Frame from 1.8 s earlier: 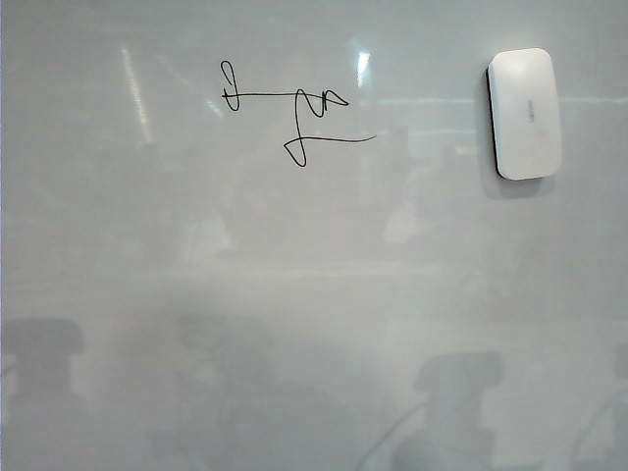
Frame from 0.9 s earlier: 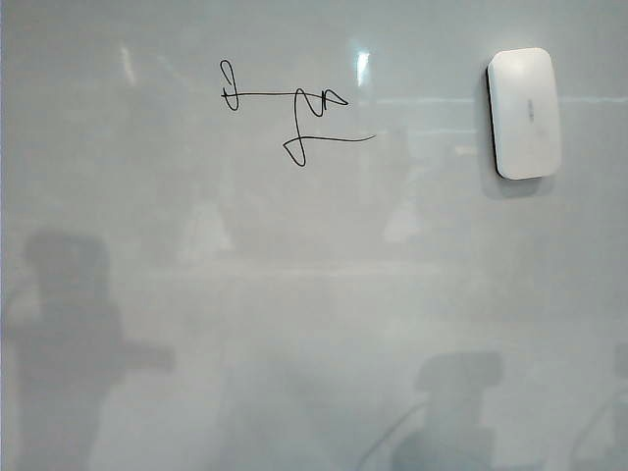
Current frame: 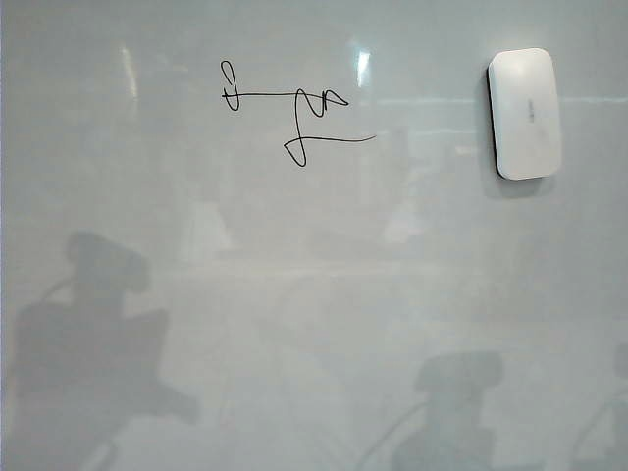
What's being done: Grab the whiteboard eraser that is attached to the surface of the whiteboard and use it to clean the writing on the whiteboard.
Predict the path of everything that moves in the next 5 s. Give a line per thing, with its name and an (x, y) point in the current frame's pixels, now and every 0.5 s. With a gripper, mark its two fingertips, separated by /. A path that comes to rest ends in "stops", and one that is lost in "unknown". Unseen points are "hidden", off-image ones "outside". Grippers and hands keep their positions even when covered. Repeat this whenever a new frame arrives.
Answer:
robot's right gripper: outside outside outside outside outside outside outside outside (606, 48)/(616, 48) (549, 104)/(575, 103) (520, 137)/(572, 129)

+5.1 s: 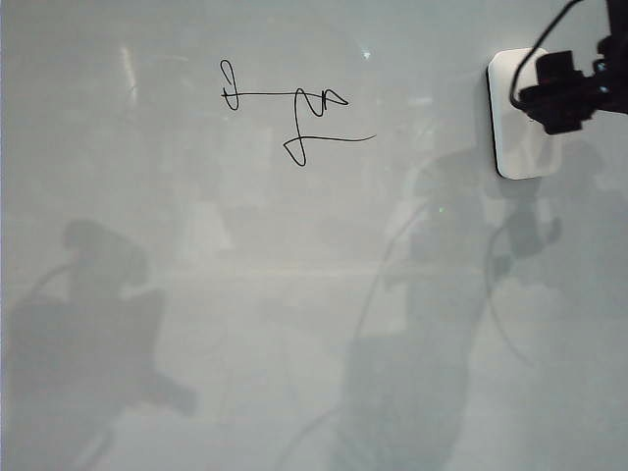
white whiteboard eraser: (524, 114) (524, 114) (524, 114) (524, 114) (524, 114) (522, 113) (519, 113) (491, 111) (446, 92) (389, 92) (344, 97)
robot's right gripper: (517, 138)/(569, 129) (487, 149)/(543, 136) (484, 152)/(551, 133) (480, 152)/(546, 133) (476, 159)/(542, 140) (477, 158)/(532, 143) (479, 157)/(528, 144) (450, 156)/(500, 141) (409, 126)/(459, 114) (345, 135)/(393, 123) (311, 143)/(349, 112)

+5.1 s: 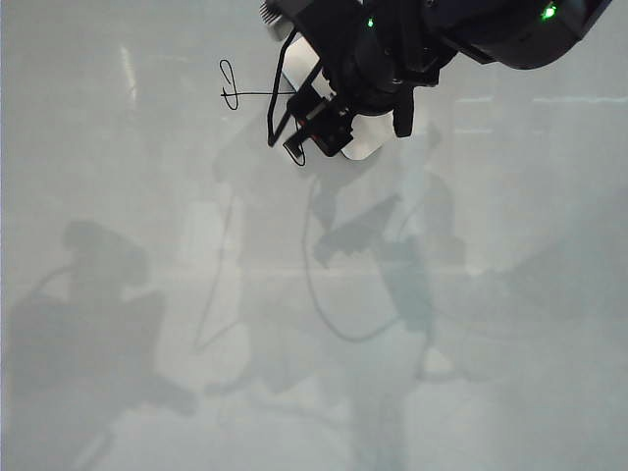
white whiteboard eraser: (339, 95) (303, 72) (276, 56) (232, 46) (251, 63) (243, 64) (238, 107) (250, 120) (286, 91) (302, 98) (303, 128)
robot's right gripper: (311, 144)/(347, 111) (292, 130)/(304, 78) (276, 106)/(278, 55) (244, 116)/(238, 63) (256, 103)/(254, 53) (248, 119)/(248, 70) (234, 177)/(233, 129) (259, 96)/(267, 46) (287, 139)/(291, 85) (303, 142)/(308, 93) (295, 163)/(303, 116)

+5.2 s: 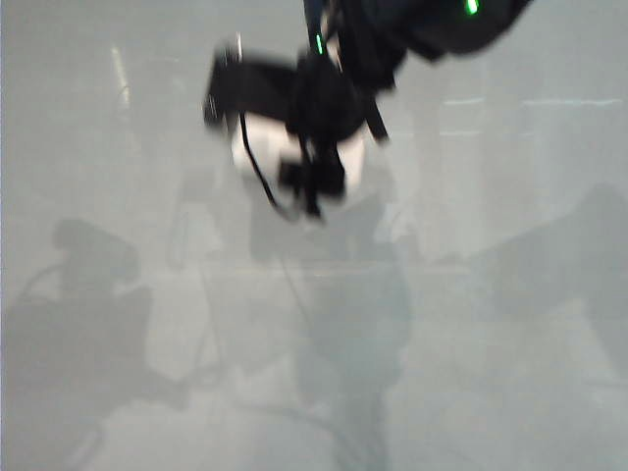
white whiteboard eraser: (298, 149) (310, 166) (301, 137) (305, 197) (330, 96) (317, 116) (308, 172) (341, 117) (373, 141) (389, 211) hidden
robot's right gripper: (294, 191)/(302, 145) (308, 191)/(310, 142) (304, 196)/(304, 148) (306, 245)/(303, 198) (331, 117)/(331, 66) (318, 167)/(320, 119) (301, 236)/(301, 189) (346, 139)/(351, 89) (361, 160)/(370, 115) (386, 265)/(388, 218) (337, 116)/(356, 61)

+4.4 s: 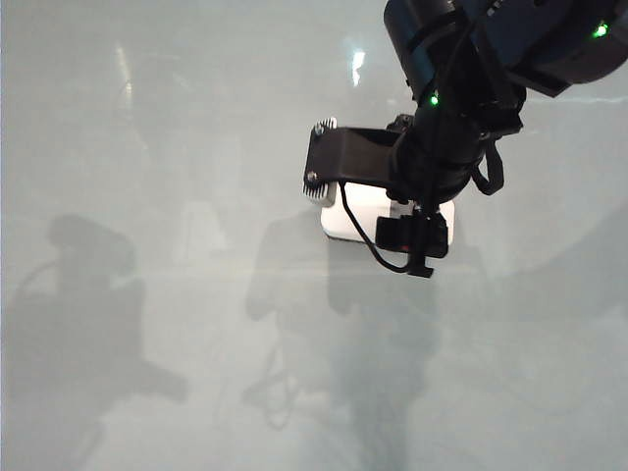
white whiteboard eraser: (389, 211) hidden hidden hidden (537, 53) (512, 94) (518, 97) (523, 98) stops
robot's right gripper: (384, 266)/(386, 220) (340, 179)/(349, 126) outside outside (491, 92)/(543, 80) (481, 136)/(532, 127) (477, 139)/(552, 131) (484, 109)/(561, 100) (503, 65)/(527, 62) (585, 45)/(586, 45) outside

